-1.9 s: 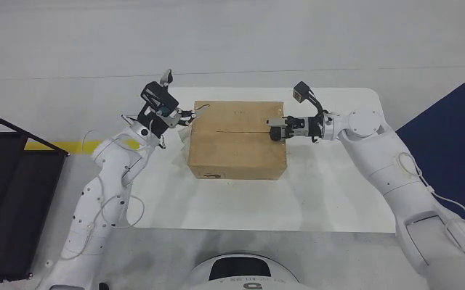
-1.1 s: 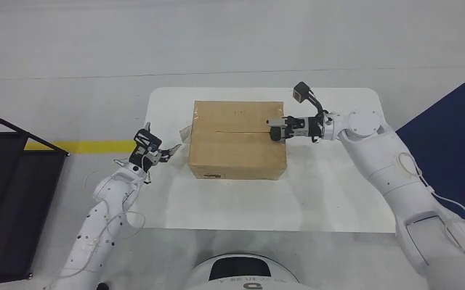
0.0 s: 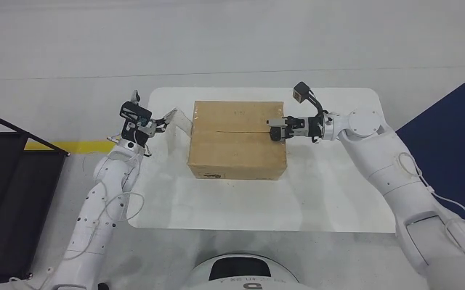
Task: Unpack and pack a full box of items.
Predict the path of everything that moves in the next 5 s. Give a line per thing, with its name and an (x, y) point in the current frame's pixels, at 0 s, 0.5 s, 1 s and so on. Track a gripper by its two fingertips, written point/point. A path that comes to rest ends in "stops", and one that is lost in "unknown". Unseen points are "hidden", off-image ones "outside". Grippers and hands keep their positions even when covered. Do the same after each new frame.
clear packing tape strip: (177, 126) (198, 104) (224, 114) (234, 120) stops
robot's left gripper: (134, 91)/(177, 112) (159, 57)/(208, 96) (161, 49)/(209, 79) (102, 77)/(147, 90) (141, 109)/(181, 128) (148, 110)/(185, 130) (146, 100)/(184, 115) (164, 101)/(198, 120) (172, 99)/(205, 122) (178, 97)/(211, 122) (182, 99)/(214, 124)
robot's right gripper: (268, 122)/(271, 133) (268, 122)/(271, 133) (268, 122)/(271, 133) (268, 122)/(271, 133) (268, 122)/(271, 133) (268, 122)/(271, 133) (268, 122)/(271, 133) (268, 122)/(271, 133) (268, 122)/(271, 133) (289, 121)/(286, 129) (288, 123)/(289, 131)

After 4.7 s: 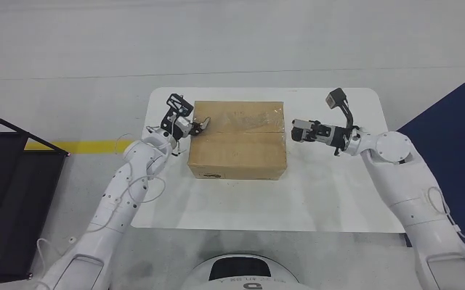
clear packing tape strip: (237, 121) (237, 121) (237, 121) (237, 121) (237, 122) (238, 124) (238, 125) (241, 128) (242, 129) stops
robot's right gripper: (294, 122)/(292, 131) (287, 120)/(288, 125) (266, 123)/(283, 118) (258, 126)/(293, 120) (228, 142)/(267, 118) (226, 121)/(266, 104) (243, 115)/(284, 112) (266, 119)/(307, 123) (283, 122)/(328, 133) (317, 123)/(356, 145) (302, 126)/(339, 142)

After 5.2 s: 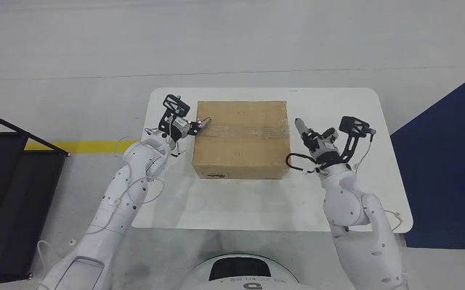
robot's right gripper: (294, 119)/(327, 130) (219, 126)/(240, 123) (205, 127)/(206, 127) (208, 128)/(208, 128) (228, 129)/(229, 129) (254, 130)/(255, 130) (282, 127)/(282, 127) (286, 123)/(286, 123) (229, 126)/(229, 126) (214, 124)/(215, 124) (251, 122)/(251, 122)

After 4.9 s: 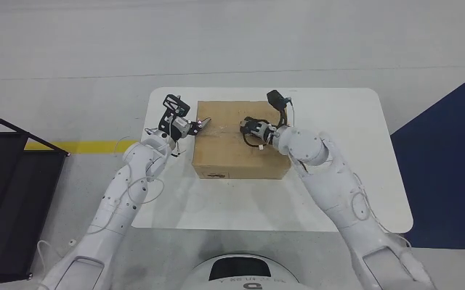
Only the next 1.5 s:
robot's left gripper: (178, 98)/(211, 122) (178, 98)/(211, 122) (149, 91)/(187, 107) (139, 91)/(177, 104)
robot's right gripper: (240, 122)/(241, 123) (285, 121)/(285, 121) (309, 118)/(309, 118) (309, 116)/(308, 123)

